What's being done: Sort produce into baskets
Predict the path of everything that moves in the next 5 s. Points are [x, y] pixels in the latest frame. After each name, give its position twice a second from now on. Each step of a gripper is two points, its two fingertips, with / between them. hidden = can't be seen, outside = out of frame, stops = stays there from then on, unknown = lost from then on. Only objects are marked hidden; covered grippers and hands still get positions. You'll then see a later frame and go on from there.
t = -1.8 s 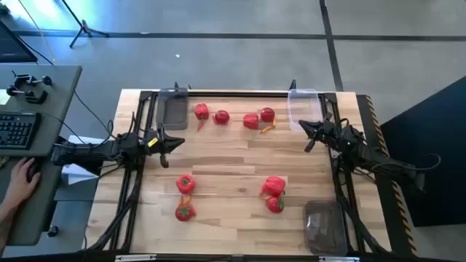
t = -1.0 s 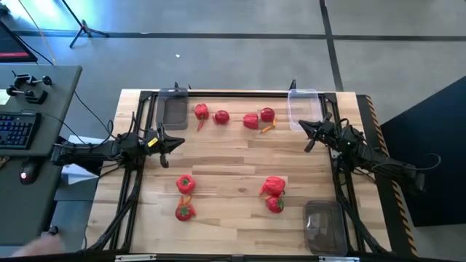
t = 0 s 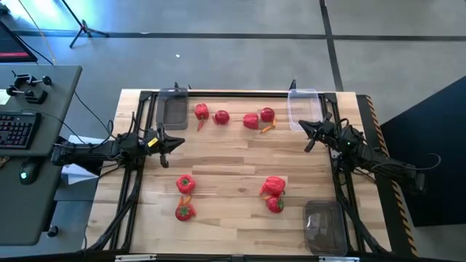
robot's right gripper: [299, 121]/[299, 121] [299, 121]/[299, 121] [299, 121]/[299, 121] [299, 121]/[299, 121] [295, 124]/[295, 124] [281, 128]/[281, 127] [261, 127]/[265, 118] [259, 125]/[261, 116] [258, 126]/[259, 121] [259, 124]/[260, 121] [256, 126]/[257, 123]

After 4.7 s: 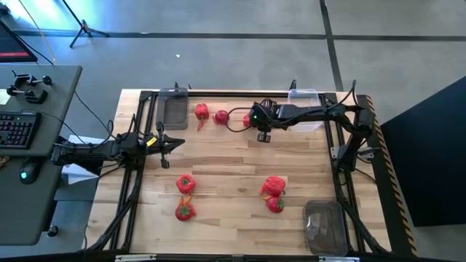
red bell pepper: [250, 121] [250, 121] [249, 122] [249, 122] [249, 122] [250, 120] [252, 116] [295, 99] [296, 98] [296, 101] [296, 103]
robot's right gripper: [260, 123]/[260, 120] [254, 129]/[254, 125] [256, 127]/[258, 122] [256, 126]/[258, 121] [256, 129]/[258, 124] [257, 125]/[257, 124] [259, 121]/[259, 121] [301, 106]/[301, 106] [298, 107]/[298, 107] [297, 110]/[297, 110] [296, 109]/[300, 107]

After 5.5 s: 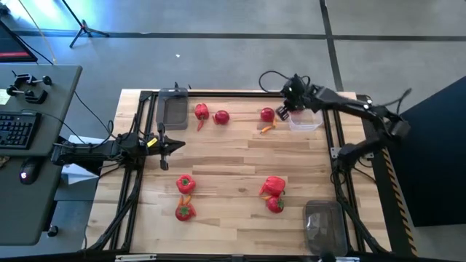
red bell pepper: [274, 186] [274, 186] [274, 186] [274, 186] [274, 186] [274, 186] [273, 184] [283, 138] [296, 105] [307, 94] [312, 93]
red tomato: [275, 204] [275, 204] [275, 204] [275, 204] [275, 204] [275, 204] [277, 217] [274, 209] [275, 205] [281, 205] [282, 205]
robot's right gripper: [284, 104]/[284, 103] [271, 127]/[271, 127] [272, 167]/[272, 167] [286, 184]/[286, 184] [285, 195]/[288, 190] [281, 193]/[284, 188] [284, 186]/[284, 186] [299, 142]/[299, 141] [308, 110]/[309, 110] [316, 98]/[316, 98] [321, 95]/[321, 95]

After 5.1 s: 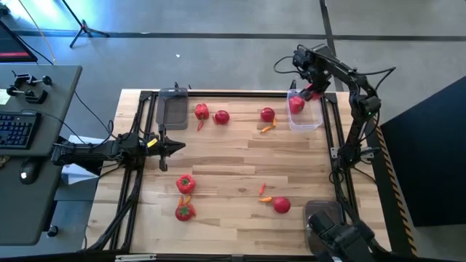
robot's right gripper: [322, 94]/[322, 94] [322, 92]/[322, 92] [320, 93]/[320, 93] [319, 94]/[319, 92] [314, 98]/[315, 96] [307, 100]/[307, 100] [309, 97]/[309, 97] [308, 98]/[308, 98] [306, 99]/[306, 99] [296, 93]/[296, 93] [256, 114]/[256, 114]

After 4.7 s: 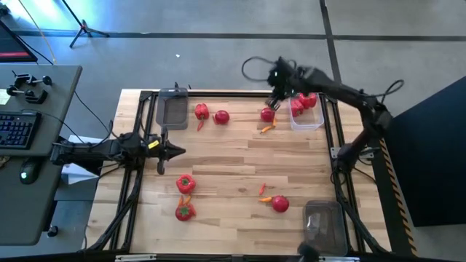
red bell pepper: [186, 184] [186, 184] [186, 184] [184, 185] [184, 184] [192, 179] [203, 172] [210, 169] [217, 166] stops
robot's left gripper: [186, 152]/[186, 152] [187, 160]/[187, 160] [185, 176]/[184, 178] [184, 178]/[183, 184] [183, 180]/[182, 184] [187, 178]/[187, 178] [199, 169]/[199, 169] [215, 163]/[215, 163] [220, 156]/[219, 162] [218, 154]/[217, 165] [210, 152]/[209, 162]
robot's right gripper: [273, 95]/[273, 95] [249, 126]/[249, 126] [246, 133]/[246, 133] [246, 133]/[246, 133] [246, 133]/[246, 133] [246, 141]/[246, 140] [245, 151]/[247, 143] [244, 152]/[247, 142] [244, 153]/[247, 144] [233, 160]/[235, 151] [217, 169]/[218, 160]

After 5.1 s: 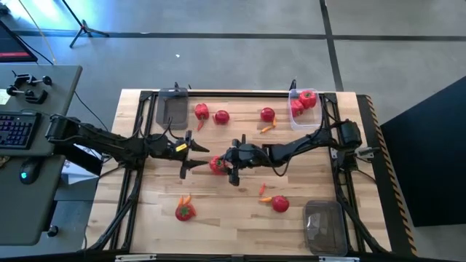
red bell pepper: [218, 165] [219, 164] [220, 164] [233, 156] [265, 137] [298, 118] [312, 113] stops
robot's left gripper: [210, 152]/[209, 162] [209, 151]/[209, 162] [210, 151]/[209, 161] [210, 151]/[209, 161] [210, 151]/[209, 161] [210, 150]/[209, 160] [210, 150]/[209, 160] [210, 150]/[209, 160] [210, 150]/[209, 160] [209, 150]/[209, 160] [208, 143]/[209, 151]
robot's right gripper: [217, 168]/[218, 159] [218, 165]/[218, 159] [216, 163]/[216, 160] [230, 147]/[230, 147] [289, 112]/[289, 112] [314, 109]/[314, 109] [316, 109]/[316, 109] [318, 112]/[319, 112] [311, 106]/[318, 105] [303, 114]/[304, 114] [294, 109]/[294, 109]

